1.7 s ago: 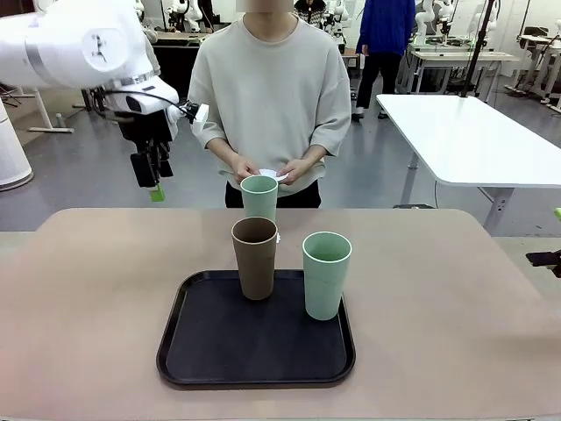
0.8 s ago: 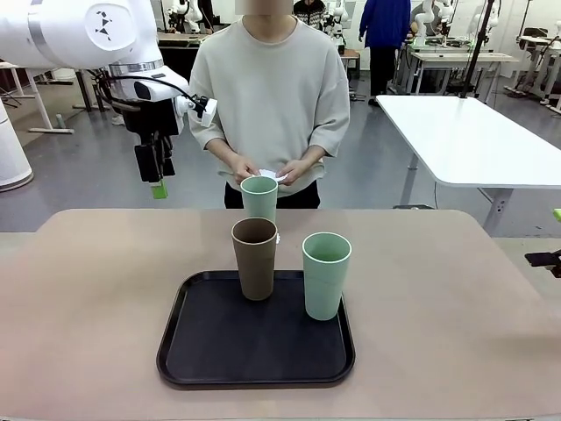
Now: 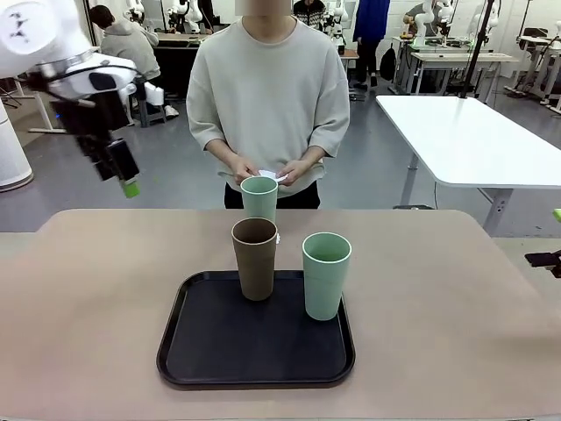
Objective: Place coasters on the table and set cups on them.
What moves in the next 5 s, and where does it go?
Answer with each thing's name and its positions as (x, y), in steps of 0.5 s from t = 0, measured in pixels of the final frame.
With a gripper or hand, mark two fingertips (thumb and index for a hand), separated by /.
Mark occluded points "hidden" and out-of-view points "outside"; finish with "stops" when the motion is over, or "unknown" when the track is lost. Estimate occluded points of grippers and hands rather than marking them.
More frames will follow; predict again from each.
white paper coaster: (270, 176) (270, 176) (269, 176) (269, 176) (252, 175) (235, 174) (202, 186) (109, 250) (110, 253) stops
hand on the left: (259, 175)/(256, 180) (259, 175)/(255, 180) (259, 175)/(255, 180) (259, 175)/(255, 180) (241, 173)/(240, 179) (224, 172)/(225, 179) (193, 182)/(193, 187) (105, 239)/(93, 234) (109, 235)/(94, 227) (140, 219)/(126, 213) (255, 172)/(249, 180)
robot's left gripper: (135, 193)/(113, 177) (114, 212)/(84, 199) (109, 193)/(90, 199) (54, 180)/(53, 205) outside/(6, 226) outside outside/(2, 236) stops

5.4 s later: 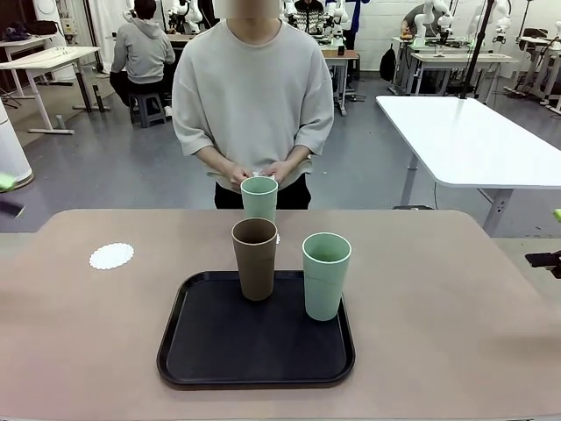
hand on the left: (252, 175)/(248, 182) (252, 175)/(247, 183) (254, 175)/(250, 182) (259, 174)/(254, 181) (259, 175)/(254, 182) (259, 175)/(254, 182) (260, 175)/(255, 182) stops
hand on the right: (265, 173)/(269, 181) (261, 173)/(267, 181) (264, 173)/(270, 181) (271, 175)/(275, 184) (274, 176)/(278, 189) stops
robot's left gripper: (17, 186)/(23, 210) (98, 163)/(90, 160) (113, 211)/(118, 192) (135, 234)/(141, 209) (133, 232)/(139, 208) (167, 233)/(173, 208) (196, 235)/(208, 207) (192, 248)/(204, 219) (202, 264)/(208, 237) (202, 268)/(209, 241) (205, 266)/(213, 239)

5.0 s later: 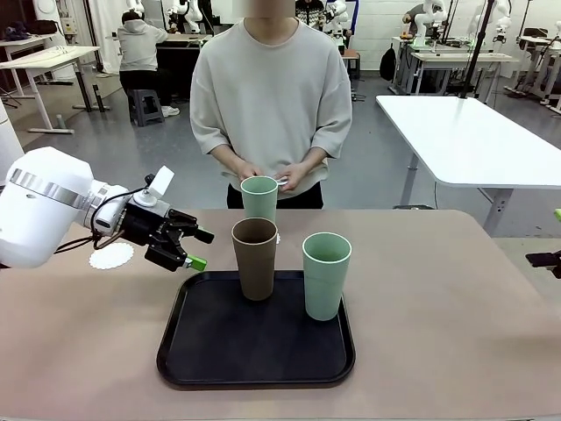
brown cup: (255, 258) (255, 258) (255, 258) (255, 258) (255, 258) (258, 258) (261, 258) (264, 258) (263, 256) (248, 251) (164, 193)
robot's left gripper: (205, 266)/(213, 239) (216, 264)/(225, 239) (225, 269)/(235, 243) (230, 274)/(240, 247) (239, 276)/(250, 250) (247, 279)/(257, 252) (256, 279)/(266, 252) (266, 281)/(276, 254) (278, 270)/(280, 263) (257, 274)/(267, 250) (170, 216)/(186, 194)

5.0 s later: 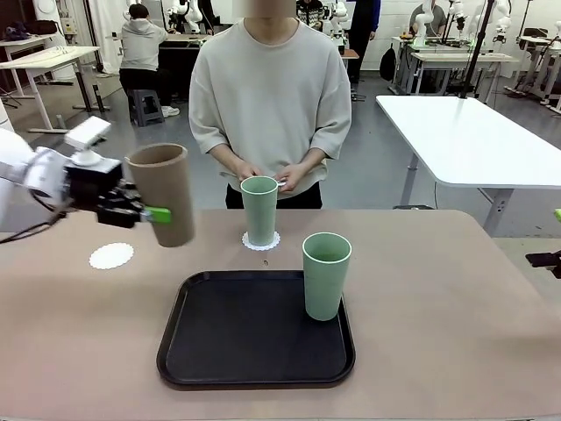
brown cup: (164, 193) (118, 185) (117, 185) (111, 185) (81, 187) (69, 188) (68, 188) (80, 192) (97, 203) (97, 214) (98, 219)
robot's left gripper: (170, 216)/(186, 194) (128, 206)/(145, 185) (128, 207)/(145, 186) (121, 201)/(135, 181) (88, 203)/(100, 185) (77, 202)/(87, 185) (78, 204)/(88, 187) (89, 207)/(99, 190) (109, 220)/(117, 202) (104, 231)/(113, 214) (105, 233)/(114, 216)

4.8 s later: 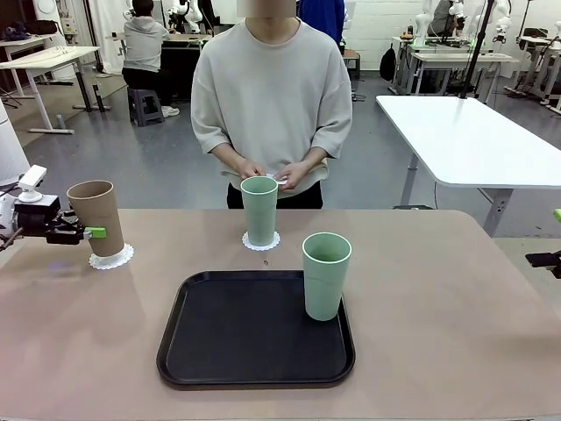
robot's left gripper: (105, 233)/(114, 216) (106, 235)/(115, 217) (106, 238)/(115, 221) (107, 240)/(116, 223) (104, 243)/(115, 224) (102, 247)/(114, 227) (99, 251)/(112, 231) (96, 253)/(109, 233) (87, 257)/(101, 236) (58, 252)/(72, 230) (44, 231)/(61, 203)

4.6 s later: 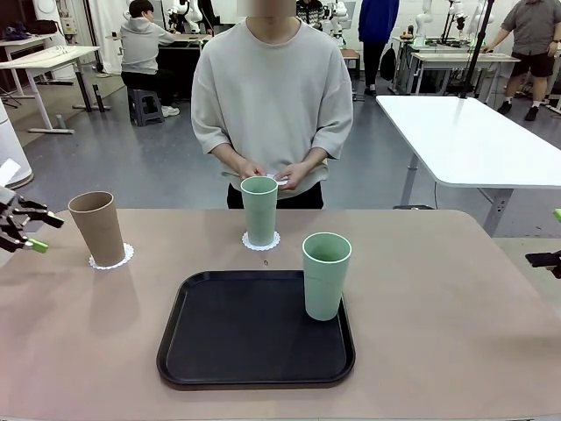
white paper coaster: (272, 180) (272, 180) (272, 180) (272, 180) (272, 180) (272, 180) (272, 180) (272, 180) (272, 179) (272, 179) (296, 184)
hand on the right: (275, 177)/(280, 187) (275, 177)/(279, 186) (275, 176)/(279, 186) (275, 177)/(279, 186) (275, 177)/(279, 187) (275, 177)/(279, 187) (275, 178)/(280, 188) (275, 178)/(280, 188) (275, 177)/(279, 187) (274, 176)/(279, 186) (299, 181)/(305, 188)
robot's left gripper: (49, 250)/(64, 226) (50, 228)/(67, 199) (46, 206)/(53, 174) outside/(4, 192) outside/(5, 192) outside/(6, 192) (12, 230)/(10, 230) (19, 199)/(13, 223) outside outside outside

